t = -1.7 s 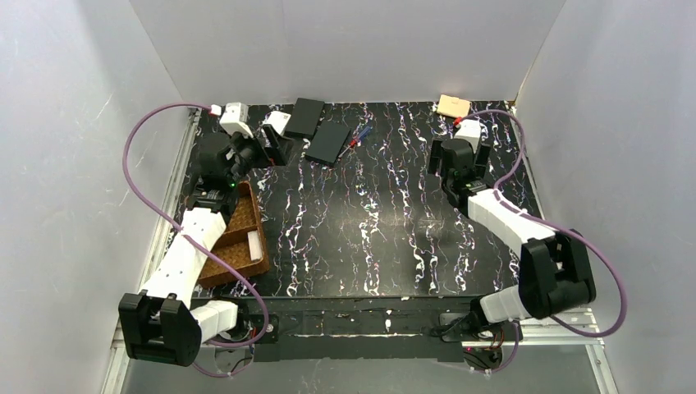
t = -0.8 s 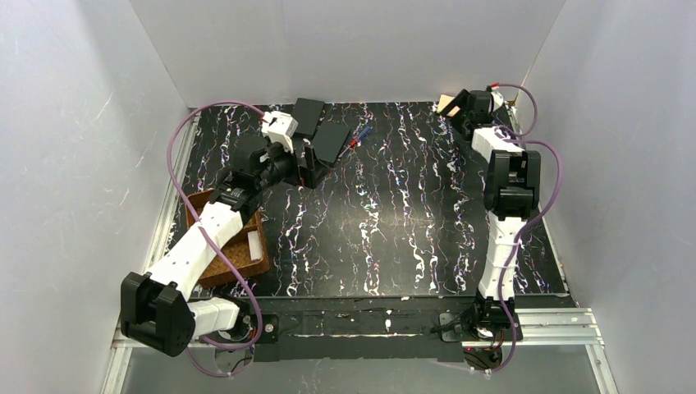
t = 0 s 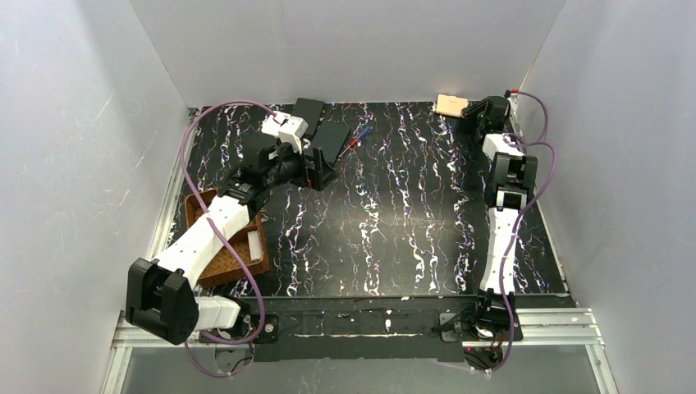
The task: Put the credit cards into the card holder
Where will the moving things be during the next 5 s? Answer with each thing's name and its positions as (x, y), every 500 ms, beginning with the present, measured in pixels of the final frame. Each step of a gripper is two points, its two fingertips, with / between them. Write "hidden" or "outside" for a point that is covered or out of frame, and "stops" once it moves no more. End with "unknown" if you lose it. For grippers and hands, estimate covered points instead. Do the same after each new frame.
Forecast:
tan card holder: (451, 106) (438, 125) (415, 163) (381, 221) (374, 237) (376, 237) (375, 234) (372, 229) (372, 218) (347, 240) (337, 249)
robot's left gripper: (313, 165)/(339, 174) (315, 167)/(341, 175) (318, 171)/(342, 176) (321, 180)/(345, 181) (341, 205)/(359, 200) (359, 235)/(369, 231) (364, 240)/(369, 237) (362, 239)/(368, 237) (342, 209)/(363, 207) (294, 214)/(316, 203) (322, 259)/(335, 250)
robot's right gripper: (465, 110)/(468, 115) (460, 115)/(460, 115) (429, 157)/(429, 157) (382, 216)/(382, 216) (396, 219)/(413, 218) (386, 239)/(400, 246) (382, 229)/(390, 236) (376, 224)/(378, 227) (380, 205)/(380, 205) (338, 250)/(356, 241) (356, 236)/(362, 234)

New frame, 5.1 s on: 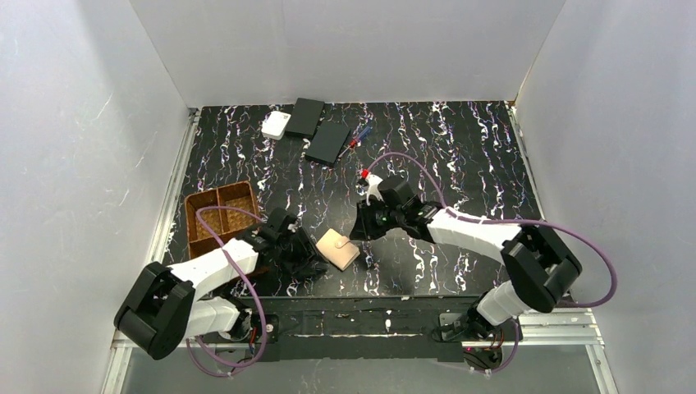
tan card holder: (337, 249) (338, 248) (339, 244) (341, 239) (341, 244) (342, 246) (344, 246) (344, 246) (344, 242) (345, 239) (353, 244)
robot's left gripper: (316, 271)/(327, 261) (324, 261)/(333, 251) (330, 251)/(338, 244) (338, 244)/(339, 242) (333, 245)/(336, 244) (335, 254)/(338, 253) (340, 252)/(342, 251) stops
robot's right gripper: (350, 237)/(352, 236) (356, 251)/(356, 251) (354, 251)/(354, 251) (355, 250)/(356, 250) (345, 250)/(357, 243) (352, 258)/(361, 244) (355, 255)/(364, 238) (348, 254)/(356, 237) (346, 247)/(356, 234) (354, 236)/(354, 236) (364, 228)/(364, 228)

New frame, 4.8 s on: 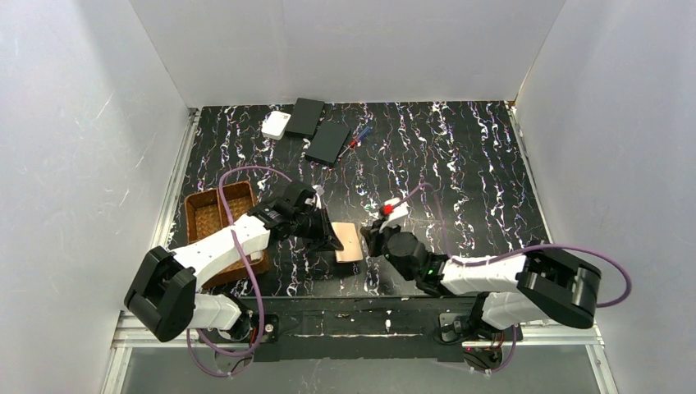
tan card holder: (348, 242) (360, 246) (364, 251) (360, 257) (358, 262) (359, 263) (360, 263) (360, 265) stops
robot's left gripper: (340, 249)/(342, 248) (343, 252)/(347, 251) (333, 259)/(353, 252) (342, 258)/(350, 254) (337, 263)/(338, 262) (336, 263)/(338, 263) (336, 263)/(338, 263) (336, 264)/(338, 263) (334, 264)/(336, 264) (324, 248)/(336, 247) (340, 267)/(342, 266)
robot's right gripper: (362, 227)/(362, 227) (371, 230)/(371, 230) (369, 229)/(369, 229) (369, 232)/(369, 232) (378, 241)/(395, 235) (373, 244)/(373, 244) (379, 263)/(379, 263) (366, 263)/(366, 263) (352, 270)/(352, 270) (347, 270)/(347, 270) (355, 260)/(355, 260)

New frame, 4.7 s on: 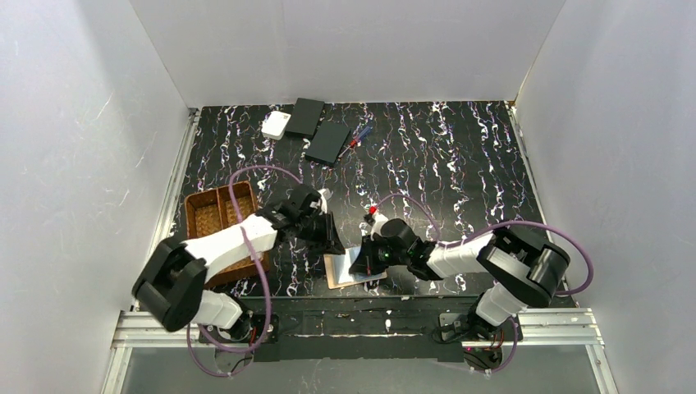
robot's left gripper: (341, 253)/(345, 252) (340, 267)/(341, 267) (334, 263)/(336, 263) (336, 254)/(340, 253) (338, 262)/(342, 261) (330, 274)/(334, 274) (328, 274)/(332, 273) (326, 273)/(331, 272) (328, 265)/(335, 264) (301, 235)/(329, 229) (235, 248)/(260, 225)
robot's right gripper: (350, 268)/(350, 268) (368, 258)/(368, 258) (377, 258)/(377, 258) (366, 256)/(366, 256) (349, 273)/(349, 273) (352, 265)/(352, 265) (362, 262)/(362, 262) (365, 257)/(365, 257) (368, 257)/(368, 257) (368, 248)/(369, 247) (366, 249)/(367, 249)

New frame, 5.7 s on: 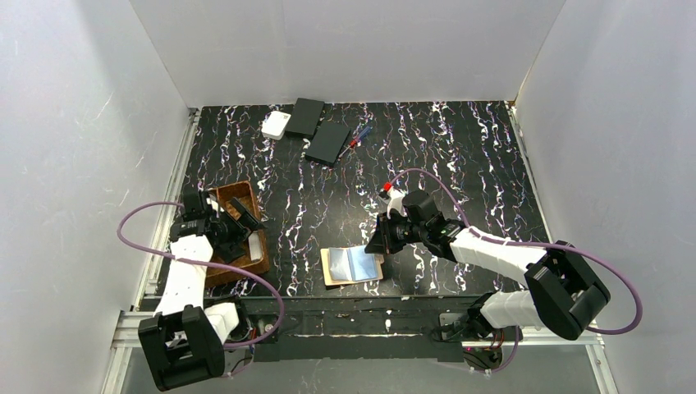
white stack of cards: (254, 245) (258, 244) (261, 242) (263, 241) (265, 240) (266, 239) (268, 238) (269, 237) stops
robot's left gripper: (246, 251)/(266, 226) (252, 247)/(270, 222) (256, 242)/(268, 225) (258, 239)/(264, 231) (260, 239)/(264, 234) (248, 245)/(265, 222) (250, 245)/(263, 228) (258, 243)/(268, 229) (264, 237)/(269, 229) (266, 234)/(269, 229) (268, 232)/(269, 230)

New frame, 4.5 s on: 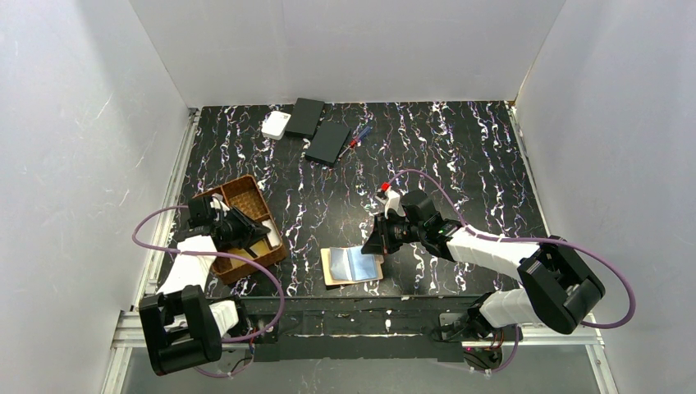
brown wicker basket: (238, 230) (239, 230) (240, 230) (241, 229) (241, 226) (242, 223) (243, 221) (244, 220) (245, 220) stops
white stack of cards: (271, 234) (272, 233) (274, 232) (274, 232) (273, 231) (273, 230) (274, 227) (275, 227) (277, 226) stops
robot's left gripper: (266, 234)/(269, 229) (268, 232)/(269, 230) (268, 230)/(269, 229) (268, 227)/(269, 225) (260, 236)/(272, 219) (267, 231)/(272, 222) (271, 228)/(273, 224) (271, 228)/(274, 223) (269, 231)/(279, 217) (275, 224)/(277, 221) (275, 224)/(276, 222)

